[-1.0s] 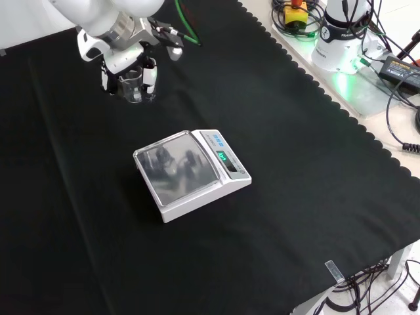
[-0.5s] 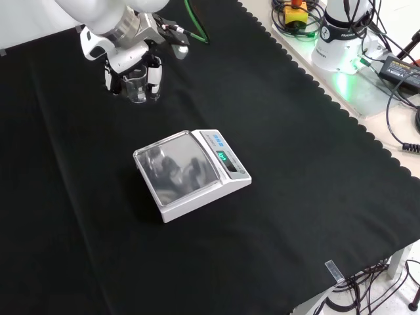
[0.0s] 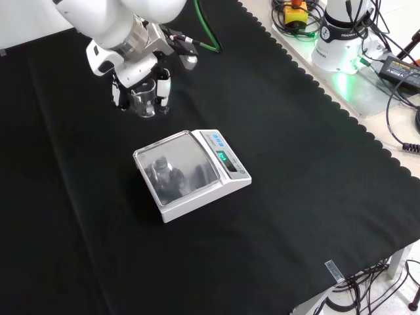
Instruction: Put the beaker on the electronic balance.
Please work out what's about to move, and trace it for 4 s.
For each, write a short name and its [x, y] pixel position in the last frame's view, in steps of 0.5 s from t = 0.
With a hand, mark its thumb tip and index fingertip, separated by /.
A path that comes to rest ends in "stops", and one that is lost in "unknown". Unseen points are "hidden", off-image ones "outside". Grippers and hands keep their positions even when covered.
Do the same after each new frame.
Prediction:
clear glass beaker: [144, 98] [150, 125] [158, 145] [168, 152] [177, 154] [168, 161] [170, 161] stops
five-fingered robot hand: [162, 110]/[131, 110] [166, 137]/[136, 138] [175, 157]/[145, 160] [185, 164]/[156, 168] [194, 164]/[165, 169] [184, 169]/[145, 172] [197, 163]/[150, 168] [202, 132]/[149, 137] [204, 107]/[147, 107]

